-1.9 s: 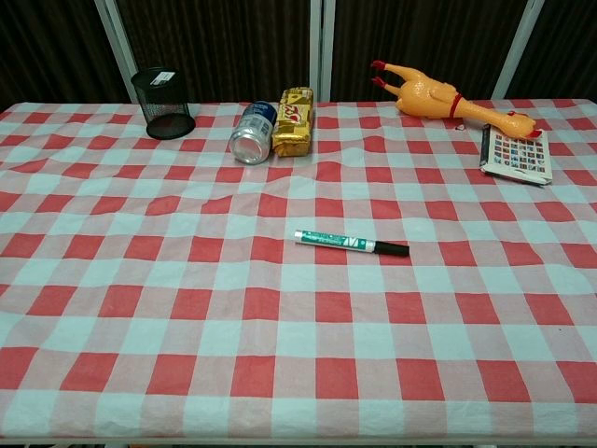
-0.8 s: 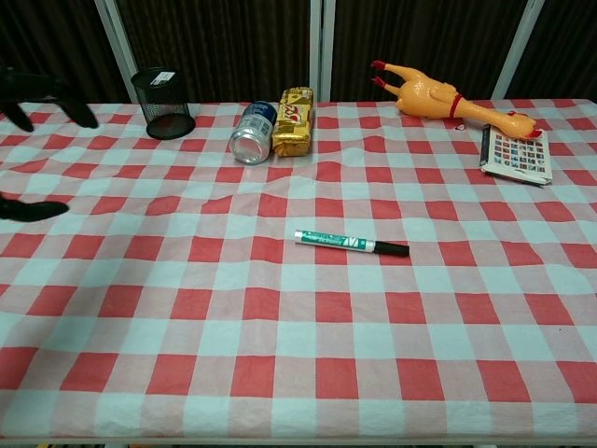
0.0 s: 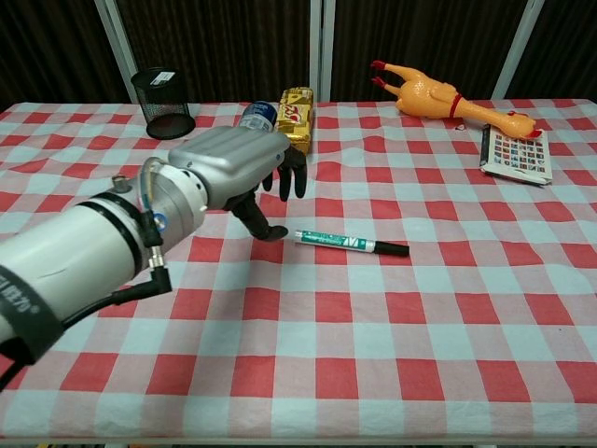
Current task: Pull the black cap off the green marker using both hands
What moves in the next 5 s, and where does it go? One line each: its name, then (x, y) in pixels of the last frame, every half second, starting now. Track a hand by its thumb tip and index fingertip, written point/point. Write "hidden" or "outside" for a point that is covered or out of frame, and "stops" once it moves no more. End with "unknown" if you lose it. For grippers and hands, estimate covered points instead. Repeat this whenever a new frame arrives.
green marker: (340, 242) (340, 242) (340, 242) (340, 242) (340, 242) (339, 242) (337, 225) (353, 198) (368, 199) (370, 203) (372, 202)
black marker cap: (392, 249) (392, 249) (392, 249) (392, 249) (392, 249) (391, 249) (391, 226) (412, 193) (430, 195) (434, 201) (436, 199)
left robot hand: (285, 231)/(300, 195) (313, 232)/(322, 214) (316, 239)/(323, 218) (315, 243)/(322, 223) (314, 247)/(320, 230) (310, 250)/(316, 234) (311, 233)/(314, 218) (326, 211)/(327, 195) (340, 211)/(340, 194) (341, 216)/(342, 198) (343, 214)/(345, 196)
right robot hand: outside outside outside outside outside outside outside outside (548, 149)/(543, 132) (487, 201)/(451, 141) (466, 208)/(438, 164)

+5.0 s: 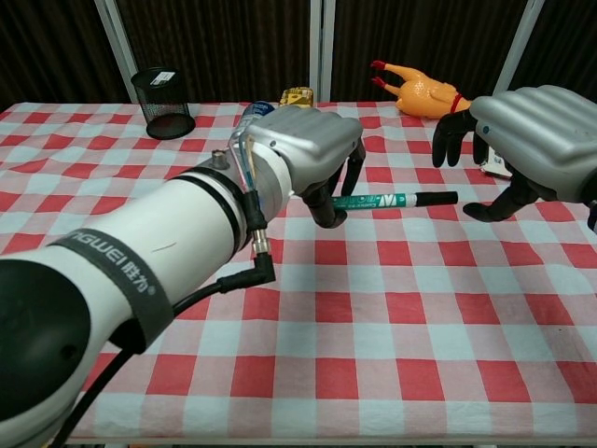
green marker: (372, 202) (374, 199) (375, 199) (374, 200) (375, 201) (377, 201) (381, 199) (352, 199) (316, 192) (301, 189) (297, 186)
black marker cap: (437, 199) (439, 197) (440, 197) (440, 199) (440, 199) (442, 200) (448, 195) (470, 188) (468, 193) (440, 209) (437, 219)
left robot hand: (343, 214)/(345, 196) (345, 213)/(347, 195) (347, 213)/(348, 195) (346, 214)/(347, 195) (346, 214)/(347, 195) (348, 214)/(348, 195) (350, 214)/(350, 195) (321, 212)/(322, 193) (288, 205)/(289, 187) (274, 202)/(275, 185) (271, 199)/(272, 182)
right robot hand: (465, 208)/(437, 165) (448, 207)/(431, 173) (437, 212)/(424, 182) (432, 215)/(422, 189) (429, 212)/(427, 192) (429, 212)/(437, 196) (434, 207)/(451, 189) (455, 198)/(480, 180) (456, 202)/(475, 184) (429, 217)/(442, 202) (436, 229)/(422, 198)

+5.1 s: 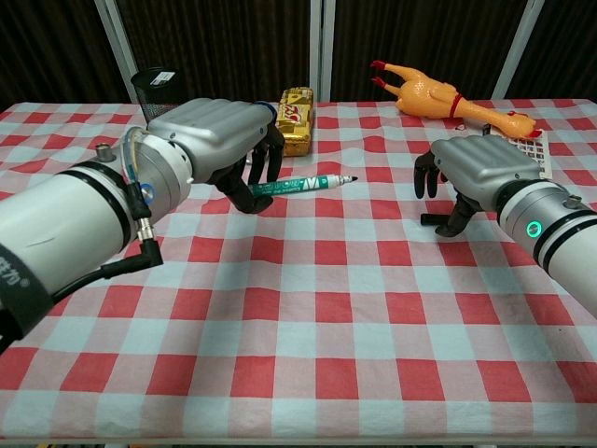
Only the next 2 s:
green marker: (297, 186) (303, 192) (296, 207) (281, 220) (282, 218)
left robot hand: (271, 199)/(271, 181) (275, 204)/(277, 186) (267, 219)/(274, 198) (202, 224)/(212, 185) (79, 197)/(84, 128)
right robot hand: (437, 231)/(420, 197) (511, 199)/(497, 136) (585, 193)/(583, 114) (593, 200)/(591, 117) outside

